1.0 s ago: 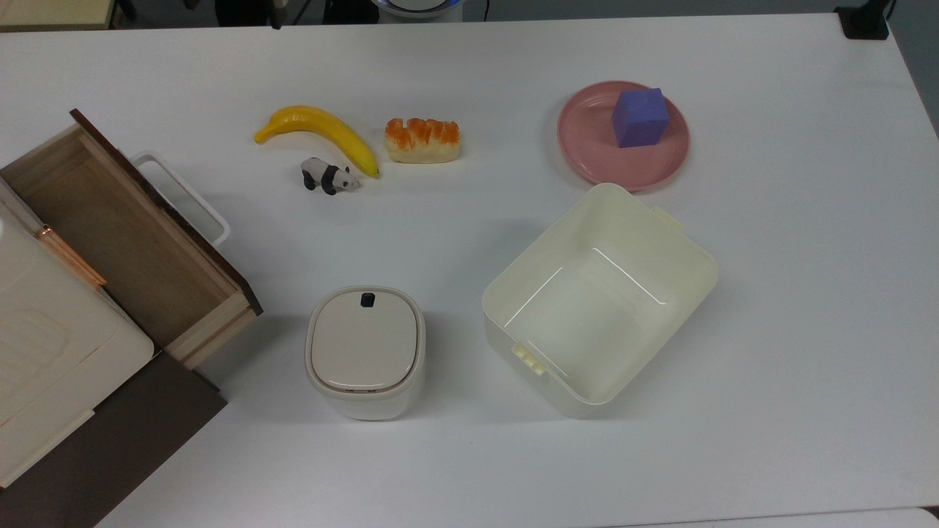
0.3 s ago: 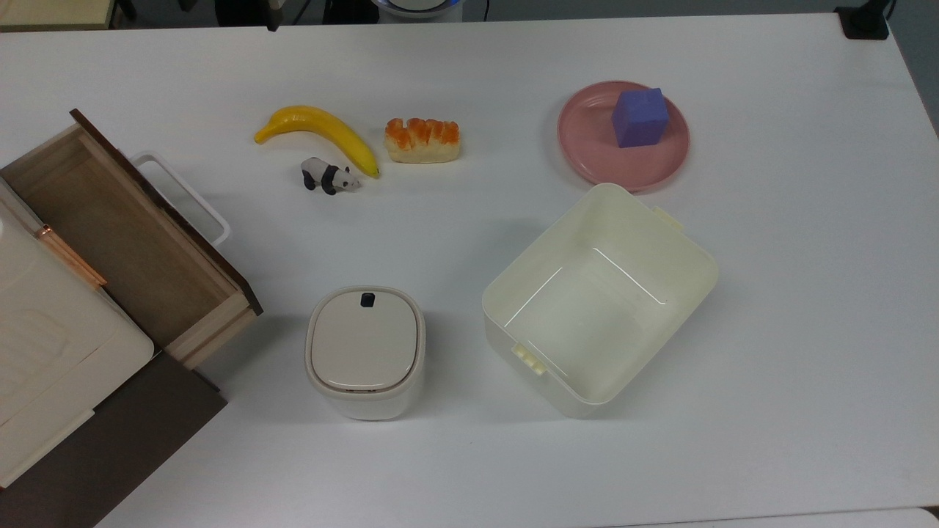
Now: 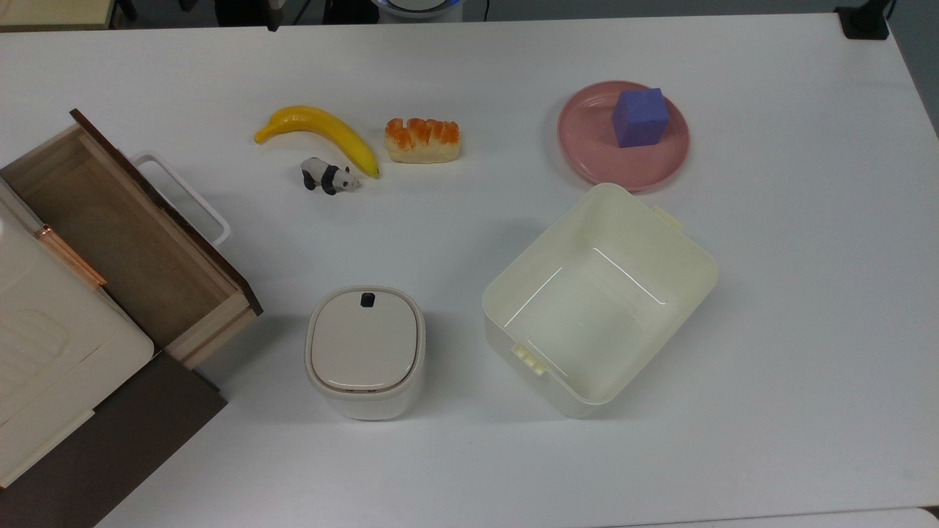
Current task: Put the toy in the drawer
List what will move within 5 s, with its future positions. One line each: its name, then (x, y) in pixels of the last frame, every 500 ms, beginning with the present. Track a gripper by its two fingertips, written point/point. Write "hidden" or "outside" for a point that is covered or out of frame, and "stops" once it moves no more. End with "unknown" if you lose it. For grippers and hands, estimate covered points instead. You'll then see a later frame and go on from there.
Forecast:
gripper: (193, 7)/(272, 25) (193, 7)/(271, 26) (190, 5)/(266, 27) (185, 6)/(265, 23) (206, 41)/(282, 53) (239, 116)/(308, 119) (270, 150)/(333, 147) (291, 167)/(350, 163) (300, 171)/(354, 167) (313, 173)/(338, 171) (302, 178)/(329, 179)

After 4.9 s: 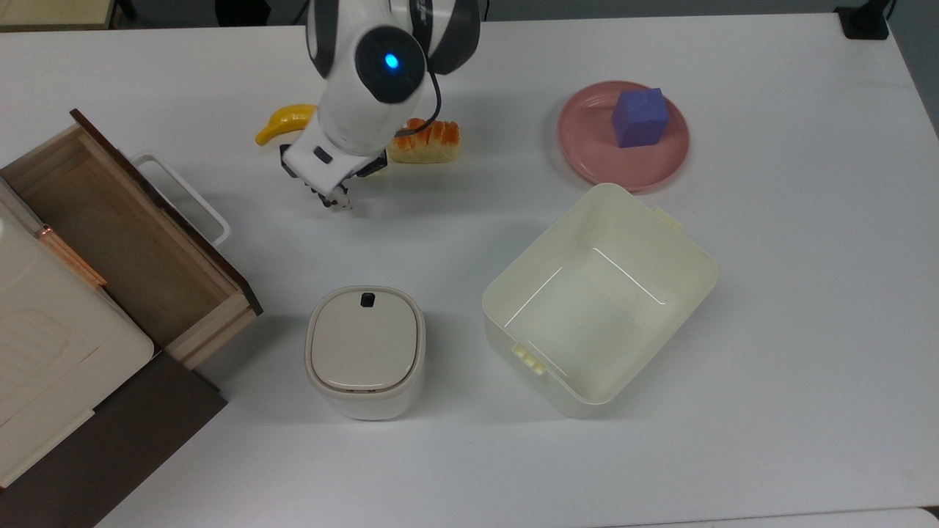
panda toy: (332, 186) (275, 173) (209, 165) (128, 168) (50, 170) (78, 185) stops
gripper: (308, 178)/(335, 178) (270, 167)/(301, 172) (201, 158)/(234, 166) (124, 163)/(155, 176) (44, 167)/(73, 182) (16, 149)/(80, 186) (11, 140)/(77, 178) (64, 56)/(132, 91) (136, 13)/(210, 42) (172, 30)/(249, 54) (184, 36)/(266, 48)

